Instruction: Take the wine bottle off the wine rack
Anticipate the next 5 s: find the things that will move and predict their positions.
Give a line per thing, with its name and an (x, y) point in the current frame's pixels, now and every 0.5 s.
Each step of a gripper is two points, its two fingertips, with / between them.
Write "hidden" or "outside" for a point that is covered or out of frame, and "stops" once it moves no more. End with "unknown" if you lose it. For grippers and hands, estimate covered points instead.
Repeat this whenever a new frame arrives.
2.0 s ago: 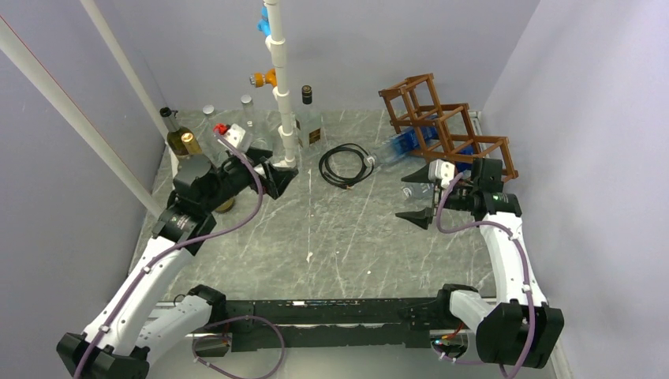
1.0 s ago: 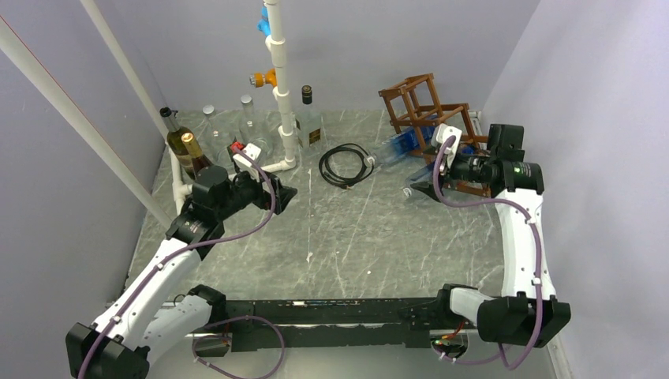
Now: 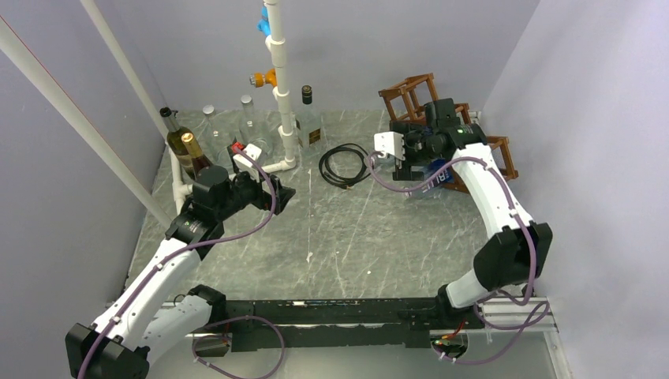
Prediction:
blue square glass bottle: (406, 146) (406, 146) (406, 146) (405, 146) (403, 146) (401, 147) (399, 147) (394, 149) (386, 151) (381, 152) (380, 158)
robot's right gripper: (399, 174)/(397, 142) (397, 172)/(392, 142) (395, 171)/(387, 143) (393, 167)/(382, 140) (393, 164)/(383, 138) (392, 163)/(383, 138) (390, 162)/(383, 143) (387, 162)/(379, 144) (376, 163)/(370, 145) (370, 164)/(365, 145) (368, 167)/(363, 148)

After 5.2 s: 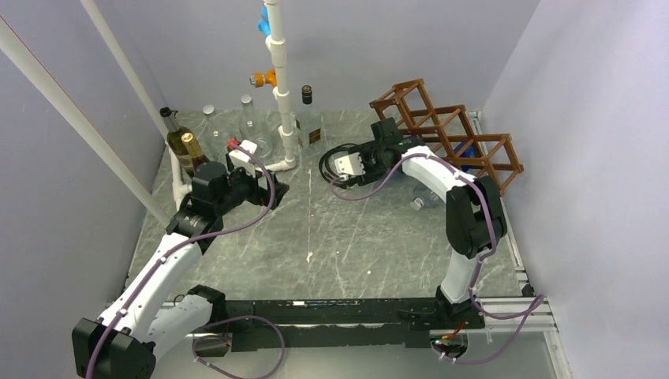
blue square glass bottle: (379, 160) (378, 166) (375, 170) (374, 172) (373, 181) (371, 190) (370, 198) (367, 198) (363, 200) (357, 203) (353, 204)
robot's left gripper: (262, 173)/(288, 186) (261, 173)/(287, 185) (261, 173)/(287, 185) (261, 173)/(287, 185) (261, 173)/(287, 185) (261, 173)/(287, 185) (262, 173)/(287, 186) (263, 170)/(287, 188) (280, 187)/(297, 217) (302, 194)/(315, 227) (312, 188)/(326, 219)
robot's right gripper: (366, 174)/(360, 156) (363, 184)/(355, 167) (360, 191)/(351, 173) (358, 193)/(349, 176) (357, 195)/(348, 178) (359, 211)/(350, 194) (356, 217)/(349, 200) (346, 216)/(339, 198) (339, 216)/(332, 196) stops

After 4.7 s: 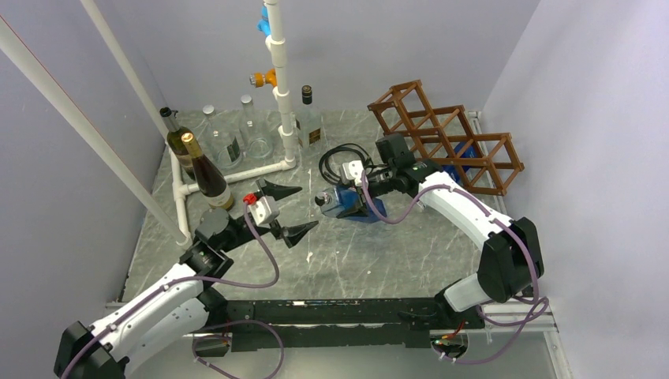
blue square glass bottle: (354, 204) (353, 204) (354, 204) (354, 204) (353, 204) (344, 203) (343, 204) (343, 206) (342, 207) stops
robot's left gripper: (302, 189)/(318, 220) (319, 190)/(332, 218) (324, 189)/(334, 212) (327, 193)/(332, 203) (330, 187)/(335, 197) (331, 178)/(336, 189) (334, 175)/(340, 185) (325, 165)/(342, 193) (319, 188)/(333, 219) (331, 185)/(344, 215) (337, 192)/(345, 211)

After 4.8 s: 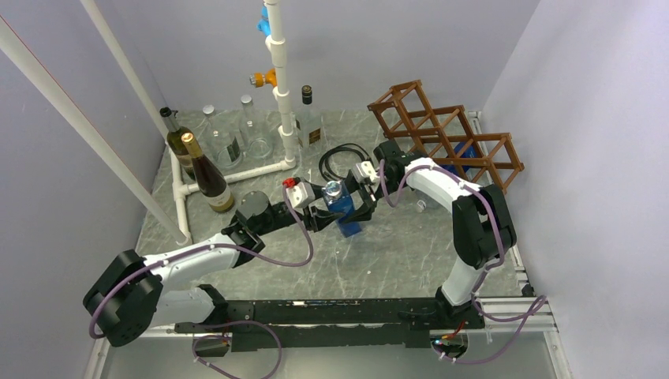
blue square glass bottle: (342, 209) (336, 215) (311, 213) (279, 191) (261, 178) (252, 171) (245, 166) stops
robot's left gripper: (337, 193)/(344, 210) (330, 194)/(339, 213) (305, 189)/(318, 205) (267, 168)/(286, 177) (247, 156)/(267, 160) (236, 145)/(257, 146) (230, 142)/(251, 141) (228, 142)/(249, 140) (228, 143)/(249, 141) (233, 142)/(254, 142) (225, 132)/(257, 131)
robot's right gripper: (339, 223)/(330, 204) (346, 235)/(331, 207) (348, 232)/(335, 205) stops

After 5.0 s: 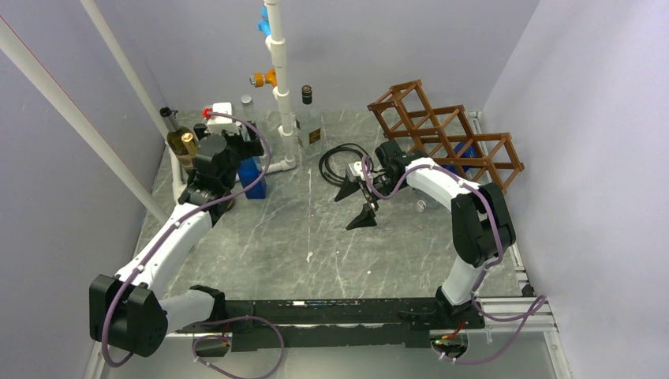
robot's left gripper: (224, 132)/(256, 130) (215, 129)/(250, 127) (215, 130)/(250, 132) (247, 136)/(277, 151) (276, 151)/(297, 168) (296, 172)/(316, 193) (294, 187)/(315, 208) stops
robot's right gripper: (346, 228)/(335, 201) (346, 228)/(335, 201) (347, 227)/(336, 201) (356, 222)/(347, 195) (379, 216)/(378, 184) (399, 207)/(408, 176) (412, 196)/(424, 172) (419, 193)/(434, 171) (421, 193)/(439, 173) (430, 200)/(447, 174) (440, 218)/(437, 186)

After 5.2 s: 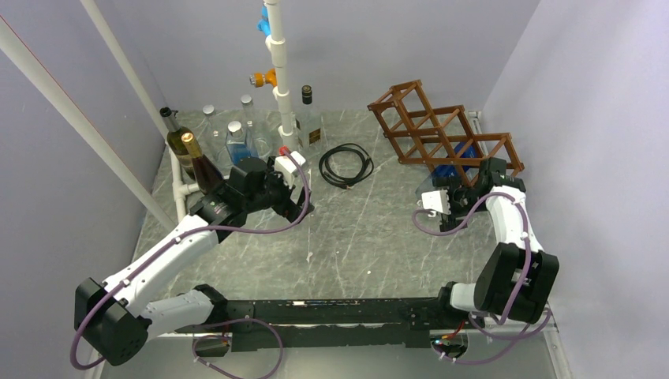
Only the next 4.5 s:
blue square glass bottle: (447, 176) (447, 176) (447, 176) (447, 176) (446, 176) (441, 179) (431, 189) (422, 197) (417, 202) (411, 207)
robot's right gripper: (441, 221)/(437, 190) (443, 211)/(438, 182) (441, 205)/(436, 177) (437, 202)/(433, 176) (435, 202)/(431, 178) (428, 206)/(423, 183) (417, 217)/(411, 194) (411, 223)/(404, 201) (405, 230)/(396, 207) (397, 238)/(386, 216)

